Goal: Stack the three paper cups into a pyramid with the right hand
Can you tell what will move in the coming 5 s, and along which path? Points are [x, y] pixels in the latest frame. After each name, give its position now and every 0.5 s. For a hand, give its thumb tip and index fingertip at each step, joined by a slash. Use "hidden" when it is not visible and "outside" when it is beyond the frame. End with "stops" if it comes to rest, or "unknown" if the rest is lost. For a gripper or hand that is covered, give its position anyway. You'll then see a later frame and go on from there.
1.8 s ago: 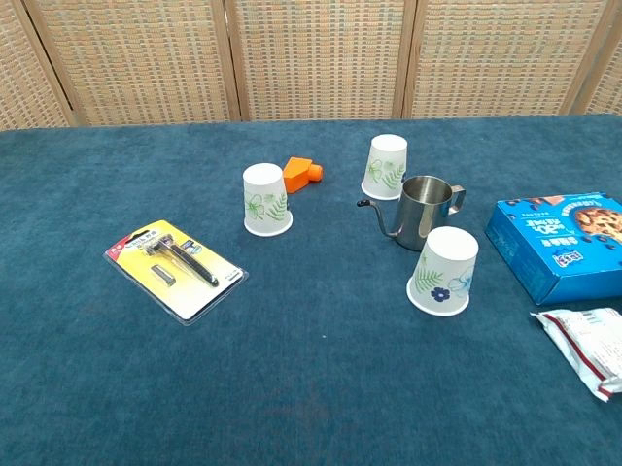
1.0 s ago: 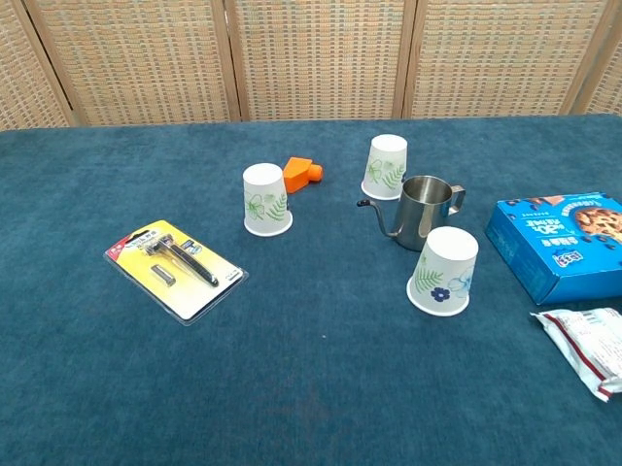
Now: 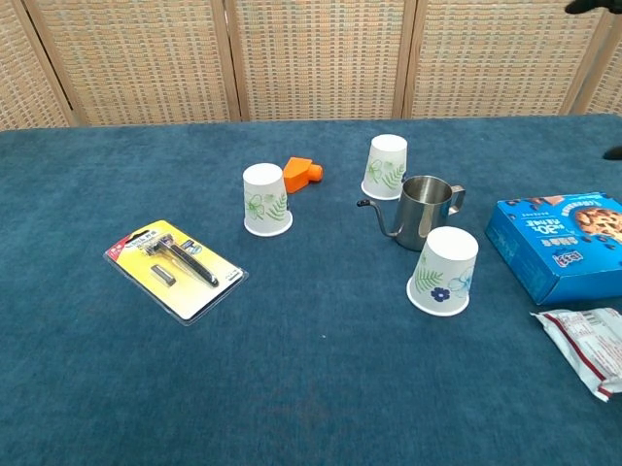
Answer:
white paper cup with green floral print: [385, 167] [385, 167] [385, 167] [385, 167] [385, 167] [385, 167] [383, 166] [377, 151] [363, 123] [382, 116] [416, 146]
silver and black five-fingered robot hand: [605, 155]/[567, 10] [462, 121]/[424, 21] [401, 123]/[374, 68] [399, 147]/[374, 97] [398, 162]/[373, 117] [400, 171]/[377, 127] [393, 171]/[374, 133] [384, 158]/[367, 122] [373, 132]/[353, 91] [396, 130]/[369, 79] [433, 164]/[402, 105]

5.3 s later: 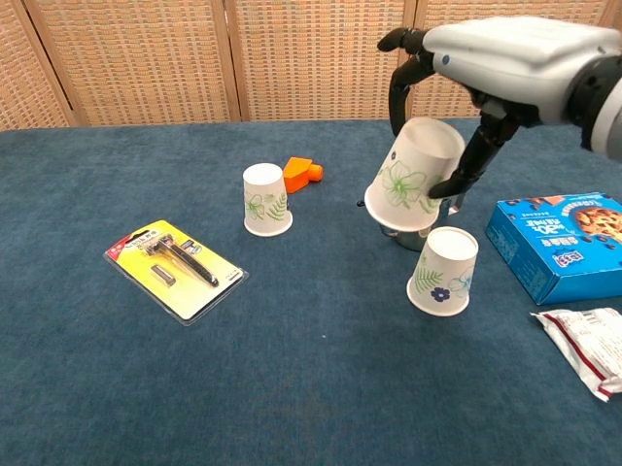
white paper cup with green floral print: [413, 176] [387, 238] [379, 260] [360, 269] [362, 263] [378, 269] [380, 278] stops
silver and black five-fingered robot hand: [431, 194]/[398, 135] [402, 256]/[371, 202] [393, 279]/[364, 224] [373, 285]/[347, 233] [374, 280]/[349, 229] [392, 284]/[363, 232] [399, 292]/[359, 229] [392, 250]/[339, 166] [352, 203]/[304, 122] [308, 197]/[270, 130] [283, 203]/[250, 142]

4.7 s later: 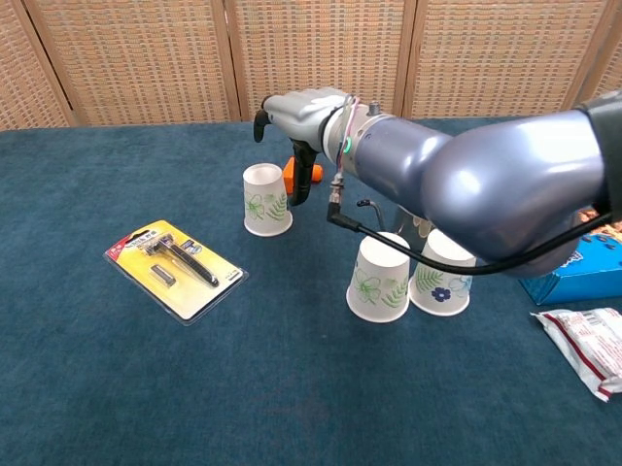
white paper cup with green floral print: [266, 200] [266, 200] [266, 200] [270, 204] [270, 204] [268, 186] [291, 134] [398, 134] [420, 203] [430, 214] [428, 220]
silver and black five-fingered robot hand: [294, 202]/[258, 140] [277, 204]/[245, 143] [274, 218]/[247, 164] [274, 220]/[252, 172] [273, 219]/[251, 173] [272, 201]/[249, 156] [298, 153]/[268, 102] [412, 159]/[374, 103] [434, 228]/[394, 174] [446, 236]/[406, 189] [444, 241]/[405, 194]

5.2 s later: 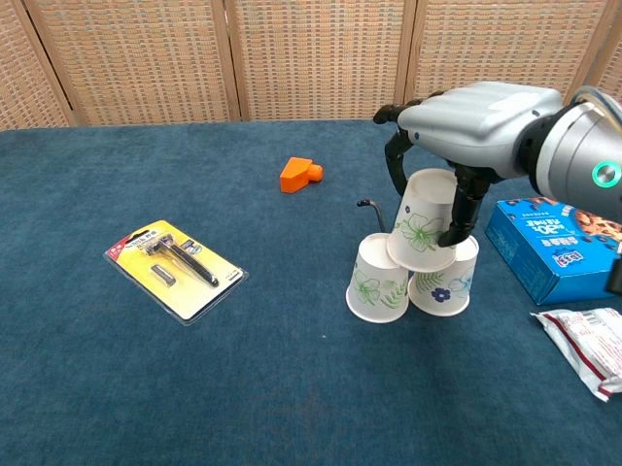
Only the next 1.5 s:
silver and black five-fingered robot hand: [441, 243]/[403, 195] [445, 230]/[380, 140] [521, 173]/[452, 50] outside

